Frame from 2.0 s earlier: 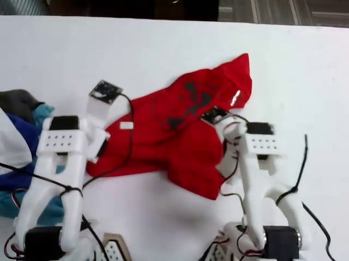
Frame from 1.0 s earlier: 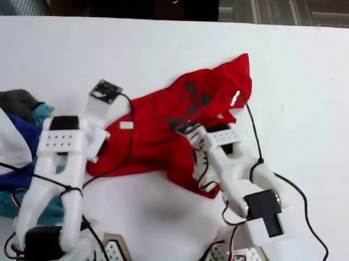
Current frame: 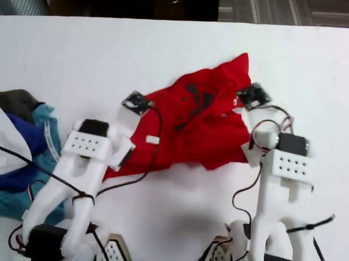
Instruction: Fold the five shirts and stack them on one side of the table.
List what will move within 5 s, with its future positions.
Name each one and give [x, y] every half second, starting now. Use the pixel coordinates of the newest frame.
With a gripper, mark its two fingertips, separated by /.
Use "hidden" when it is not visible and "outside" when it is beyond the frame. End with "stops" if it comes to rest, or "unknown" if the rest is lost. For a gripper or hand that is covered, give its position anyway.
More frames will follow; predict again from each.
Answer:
red shirt: [184, 129] [189, 132] [189, 132] [189, 132] [188, 131] [189, 124] [196, 105] [199, 106] [196, 131] [193, 157] [191, 177]
left gripper: [131, 162]/[124, 158] [133, 175]/[112, 166] [133, 189]/[113, 179] [127, 191]/[115, 185] [119, 180]/[114, 177] [113, 157]/[109, 154] [106, 106]/[102, 102] [82, 99]/[75, 95] [61, 112]/[52, 106] [40, 125]/[28, 118] [23, 137]/[11, 129]
right gripper: [249, 155]/[253, 151] [269, 156]/[273, 152] [270, 157]/[274, 153] [269, 158]/[273, 154] [269, 158]/[273, 155] [272, 146]/[276, 142] [289, 87]/[295, 84] [318, 53]/[327, 51] [327, 85]/[334, 81] [335, 117]/[342, 112] [341, 142]/[348, 135]

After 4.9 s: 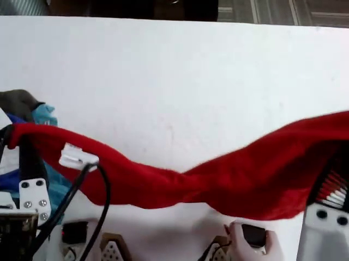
red shirt: [191, 177] [191, 179] [192, 180] [191, 173] [190, 153] [189, 132] [188, 122] [187, 128] [187, 131] [186, 134] [186, 140]
left gripper: [23, 136]/[10, 127] [26, 143]/[14, 135] [29, 149]/[17, 142] [41, 142]/[31, 136] [66, 112]/[58, 108] [92, 83]/[86, 80] [110, 68]/[105, 66] [118, 75]/[112, 73] [123, 79]/[117, 77] [122, 88]/[116, 86] [116, 107]/[110, 104]
right gripper: [342, 142]/[348, 136] [337, 138]/[347, 133] [332, 135]/[346, 131] [320, 120]/[334, 117] [298, 89]/[309, 87] [276, 59]/[283, 57] [255, 48]/[260, 46] [236, 68]/[241, 66] [238, 73]/[243, 71] [245, 73]/[250, 71] [250, 86]/[255, 83]

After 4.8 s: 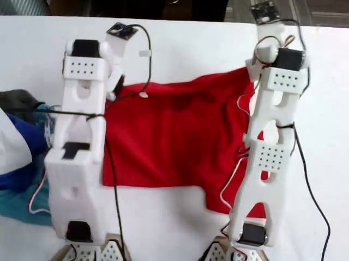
red shirt: [185, 137] [187, 145] [188, 151] [188, 154] [188, 156] [188, 157] [188, 157] [188, 157] [183, 152] [176, 148] [175, 148]
left gripper: [117, 98]/[112, 96] [114, 120]/[108, 117] [111, 142]/[105, 139] [112, 162]/[107, 159] [114, 175]/[105, 169] [117, 187]/[103, 177] [114, 141]/[97, 135] [133, 140]/[121, 134] [123, 133]/[113, 128] [112, 125]/[103, 121] [107, 127]/[98, 124]
right gripper: [250, 73]/[255, 71] [251, 105]/[255, 102] [250, 144]/[255, 141] [250, 177]/[255, 173] [248, 189]/[255, 184] [244, 198]/[254, 191] [261, 160]/[271, 152] [238, 128]/[246, 122] [240, 122]/[248, 118] [246, 115]/[254, 111] [243, 123]/[251, 119]

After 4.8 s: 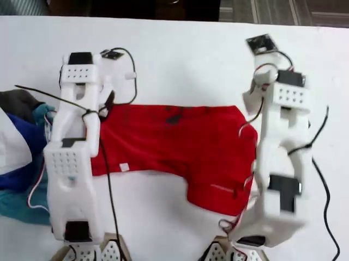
left gripper: [106, 120]/[98, 116] [108, 139]/[100, 136] [109, 159]/[102, 155] [111, 178]/[104, 175] [113, 176]/[107, 172] stops
right gripper: [246, 111]/[254, 107] [237, 142]/[246, 136] [228, 173]/[238, 165] [218, 203]/[230, 195] [211, 210]/[225, 200] [210, 213]/[224, 204] [210, 206]/[218, 200] [215, 204]/[222, 198] [216, 201]/[224, 195] [213, 198]/[224, 190] [213, 199]/[221, 193]

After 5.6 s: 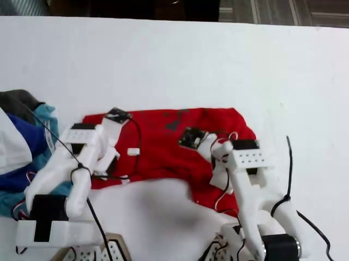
red shirt: [176, 152] [176, 152] [176, 154] [176, 155] [176, 155] [176, 155] [176, 155] [175, 156] [173, 153] [170, 148] [168, 146]
right gripper: [218, 188]/[222, 184] [219, 189]/[224, 184] [218, 197]/[223, 193] [216, 206]/[222, 201] [213, 209]/[223, 202] [211, 212]/[222, 204] [211, 215]/[221, 208] [209, 206]/[214, 202] [209, 187]/[214, 183] [210, 152]/[215, 148] [220, 124]/[225, 121]

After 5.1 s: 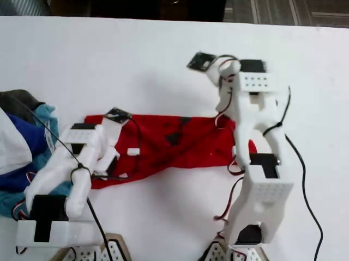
left gripper: [113, 176]/[107, 172] [113, 176]/[107, 172] [113, 176]/[107, 172] [113, 176]/[107, 172] [113, 176]/[107, 172] [113, 176]/[107, 172] [113, 180]/[107, 177] [112, 181]/[106, 177] [117, 163]/[111, 159] [119, 155]/[113, 151] [120, 150]/[114, 146]
right gripper: [222, 119]/[227, 115] [240, 120]/[248, 115] [217, 133]/[223, 128] [193, 147]/[199, 141] [200, 130]/[206, 125] [220, 137]/[225, 132] [240, 144]/[245, 139] [257, 137]/[262, 133] [221, 142]/[227, 138] [211, 142]/[216, 138] [209, 140]/[215, 135]

